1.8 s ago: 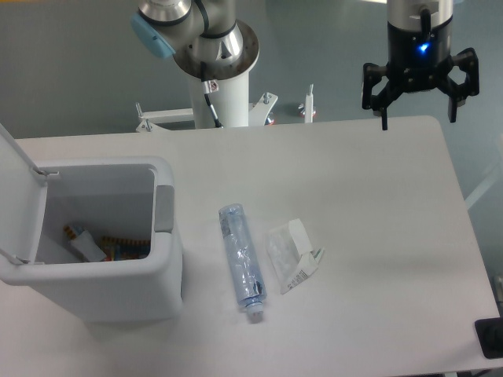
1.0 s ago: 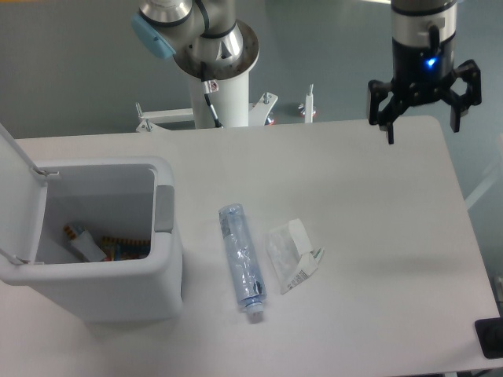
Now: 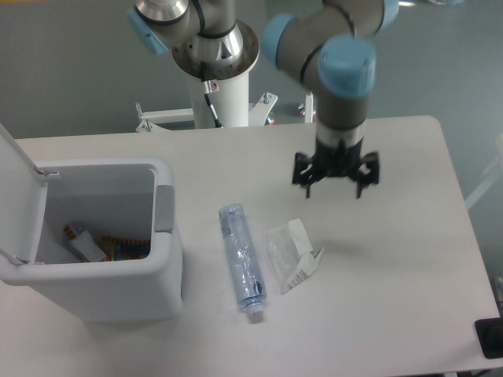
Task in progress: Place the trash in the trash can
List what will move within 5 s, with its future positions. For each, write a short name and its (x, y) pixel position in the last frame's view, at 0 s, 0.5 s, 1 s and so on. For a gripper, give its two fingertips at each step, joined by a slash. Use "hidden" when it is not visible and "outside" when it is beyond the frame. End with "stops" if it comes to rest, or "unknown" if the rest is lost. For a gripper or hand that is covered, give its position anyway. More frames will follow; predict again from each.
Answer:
clear plastic wrapper with white label: (293, 256) (293, 256) (293, 256) (292, 256) (312, 260) (323, 256) (305, 244) (225, 238) (146, 233) (118, 236) (130, 246)
gripper: (353, 195)/(307, 194) (321, 225)/(279, 220) (316, 234)/(277, 230) (306, 231)/(301, 231) (324, 230)/(323, 230) (353, 243)/(352, 244) (304, 208)/(303, 208) (129, 195)/(126, 195) (99, 170)/(47, 159) (109, 168)/(41, 153) (223, 190)/(160, 189)

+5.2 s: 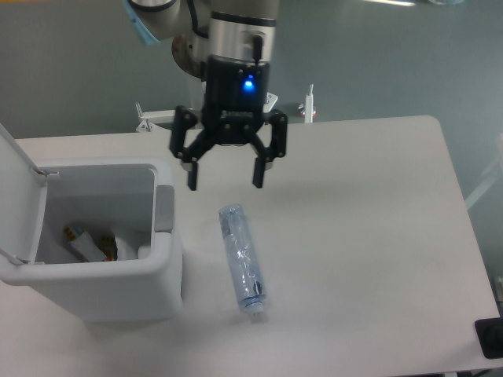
gripper: (260, 186)/(200, 189) (283, 199)/(226, 206) (297, 210)/(241, 217) (316, 244)/(262, 255) (302, 269)/(255, 282) (284, 279)/(239, 291) (274, 279)/(231, 291) (272, 282)/(230, 291) (276, 280)/(235, 291) (272, 283)/(239, 291) (272, 283)/(242, 291)

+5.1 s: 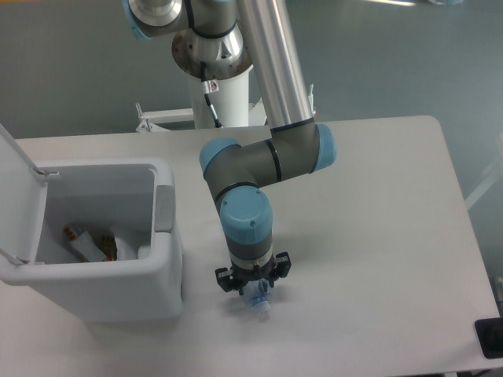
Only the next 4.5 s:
clear plastic wrapper with white label: (130, 246) (130, 246) (130, 246) (130, 246) (130, 246) hidden hidden (127, 252) (126, 258) (126, 258)
clear plastic bottle: (245, 262) (246, 264) (262, 269) (290, 278) (295, 266) (217, 243) (106, 236) (107, 231) (132, 230) (135, 233)
gripper: (271, 283)/(243, 291) (270, 284)/(245, 290) (288, 293)/(258, 301) (317, 304)/(286, 313) (337, 281)/(295, 287) (275, 247)/(220, 245) (106, 263)/(52, 253) (106, 245)/(28, 228) (177, 233)/(99, 223) (350, 207)/(280, 217)

